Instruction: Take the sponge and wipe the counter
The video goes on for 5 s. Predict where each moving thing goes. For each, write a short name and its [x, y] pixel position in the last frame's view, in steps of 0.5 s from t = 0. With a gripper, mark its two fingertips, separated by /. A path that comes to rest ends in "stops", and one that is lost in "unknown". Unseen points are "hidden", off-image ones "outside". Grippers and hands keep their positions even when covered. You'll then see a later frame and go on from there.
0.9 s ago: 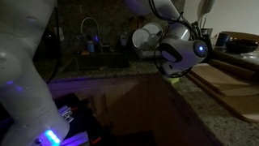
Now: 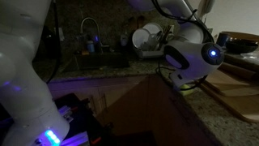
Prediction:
yellow sponge: [185, 89] [186, 89] [188, 94] [197, 101] [206, 108] [214, 114] [197, 95] [179, 76] [168, 67] [168, 72] [170, 73]
gripper: [175, 83]/[177, 84] [177, 85]/[180, 85] [179, 86]/[182, 87] [194, 97]/[197, 98] [197, 106]/[201, 107] [196, 102]/[200, 103] [173, 80]/[176, 80] [165, 66]/[167, 66] [160, 63]/[163, 63] [160, 71]/[162, 71] [157, 71]/[163, 70]

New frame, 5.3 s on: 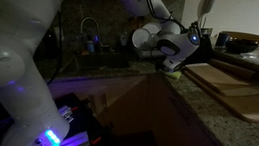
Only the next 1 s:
yellow sponge: [172, 74] [179, 77] [186, 80]
gripper: [157, 71]/[166, 71] [159, 73]/[170, 73] [169, 75]/[182, 74]

